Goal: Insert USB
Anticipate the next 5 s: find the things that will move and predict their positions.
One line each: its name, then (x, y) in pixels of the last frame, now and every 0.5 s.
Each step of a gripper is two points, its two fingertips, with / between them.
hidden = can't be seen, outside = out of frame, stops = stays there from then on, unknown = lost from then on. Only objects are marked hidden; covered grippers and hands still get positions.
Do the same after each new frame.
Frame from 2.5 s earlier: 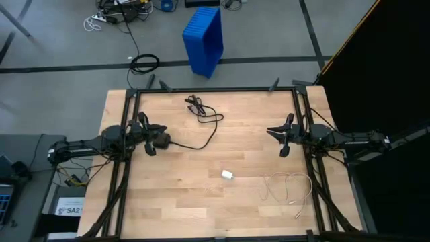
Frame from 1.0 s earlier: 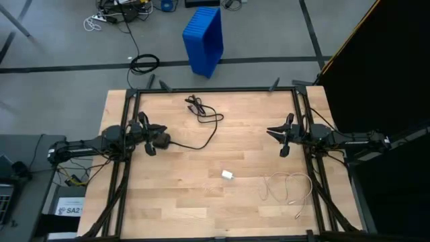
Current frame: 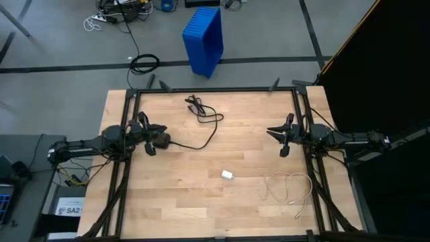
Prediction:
black corded power socket tower: (159, 136) (159, 136) (159, 136) (159, 136) (159, 136) (159, 136) (159, 136) (159, 136) (161, 136) (173, 132) (186, 130)
robot's left gripper: (167, 128)/(167, 128) (163, 123)/(163, 123) (159, 119)/(159, 119) (165, 109)/(165, 109) (159, 119)/(159, 119) (155, 123)/(155, 123) (153, 125)/(160, 133) (150, 125)/(162, 134) (154, 129)/(165, 135) (164, 127)/(173, 131) (182, 120)/(190, 127)

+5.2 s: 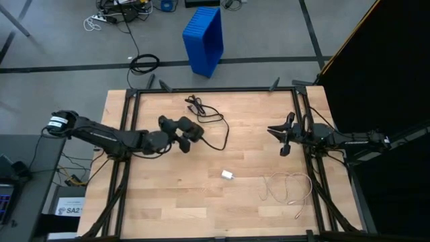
black corded power socket tower: (191, 129) (195, 127) (200, 126) (205, 126) (209, 127) (210, 127) (210, 129) (210, 130) (216, 128) (223, 127) (230, 136)
robot's left gripper: (187, 121)/(194, 128) (191, 118)/(198, 126) (193, 114)/(200, 121) (202, 115)/(209, 123) (205, 117)/(212, 124) (208, 120)/(214, 127) (208, 122)/(214, 129) (206, 121)/(213, 131) (202, 121)/(209, 131) (192, 117)/(199, 127) (196, 125)/(201, 136)
robot's right gripper: (268, 129)/(268, 128) (272, 121)/(273, 120) (257, 129)/(257, 127) (228, 134)/(228, 132) (211, 135)/(215, 125) (205, 132)/(212, 120) (205, 133)/(210, 124) (206, 135)/(211, 125) (204, 136)/(208, 126) (220, 133)/(223, 123) (230, 144)/(231, 134)

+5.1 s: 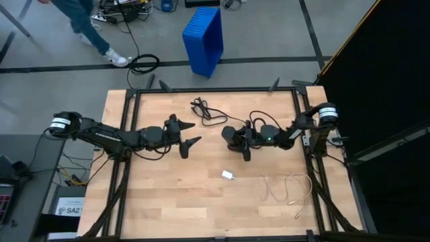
white USB charger: (227, 175) (227, 175) (227, 175) (227, 175) (227, 175) (227, 175) (227, 175) (227, 175) (227, 175) (228, 174) (220, 168)
robot's left gripper: (197, 125)/(201, 136) (197, 125)/(202, 137) (197, 126)/(201, 138) (197, 127)/(201, 138) (197, 127)/(201, 139) (197, 127)/(201, 139) (197, 127)/(201, 139) (197, 127)/(201, 139) (197, 130)/(201, 142) (197, 131)/(201, 142) (199, 133)/(201, 145)
robot's right gripper: (228, 145)/(229, 135) (224, 146)/(224, 137) (224, 145)/(224, 136) (225, 146)/(225, 135) (228, 143)/(228, 131) (236, 138)/(236, 125) (223, 159)/(222, 144) (223, 177)/(222, 163) (224, 180)/(225, 167) (227, 178)/(227, 170) (219, 172)/(219, 168)

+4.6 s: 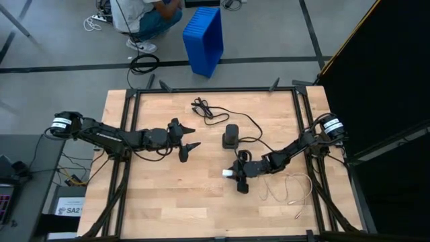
white USB charger: (228, 173) (218, 166) (213, 155) (213, 154) (213, 153) (213, 153) (212, 152) (208, 150) (210, 153) (209, 155) (208, 157)
robot's left gripper: (197, 131)/(201, 142) (198, 135)/(200, 147) (201, 142)/(201, 154) (210, 144)/(210, 156) (214, 146)/(214, 159) (213, 148)/(213, 157) (211, 148)/(211, 153) (209, 148)/(209, 152) (210, 150)/(210, 155) (209, 153)/(209, 158) (208, 155)/(208, 160)
robot's right gripper: (227, 177)/(227, 172) (217, 169)/(216, 165) (212, 156)/(212, 152) (212, 155)/(212, 151) (212, 156)/(211, 152) (212, 156)/(211, 152) (211, 156)/(211, 152) (212, 158)/(212, 147) (208, 159)/(208, 150) (209, 160)/(208, 153) (210, 160)/(210, 154)

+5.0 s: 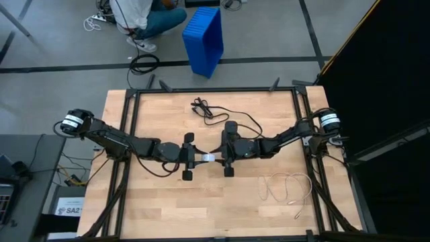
white USB charger: (208, 157) (208, 158) (208, 158) (207, 158) (207, 157) (209, 153) (208, 152) (208, 152) (208, 151) (204, 150) (201, 150)
robot's left gripper: (208, 155)/(208, 160) (208, 155)/(208, 160) (208, 155)/(208, 160) (207, 152)/(207, 159) (196, 147)/(196, 157) (196, 147)/(196, 158) (208, 146)/(208, 156) (209, 146)/(210, 155) (209, 148)/(210, 153) (205, 146)/(205, 151) (202, 148)/(202, 153)
robot's right gripper: (210, 160)/(210, 154) (209, 162)/(209, 154) (208, 163)/(207, 155) (207, 160)/(206, 156) (207, 161)/(206, 156) (209, 155)/(208, 151) (208, 156)/(208, 152) (208, 157)/(208, 152) (208, 156)/(208, 152) (211, 159)/(210, 147) (239, 169)/(238, 158)

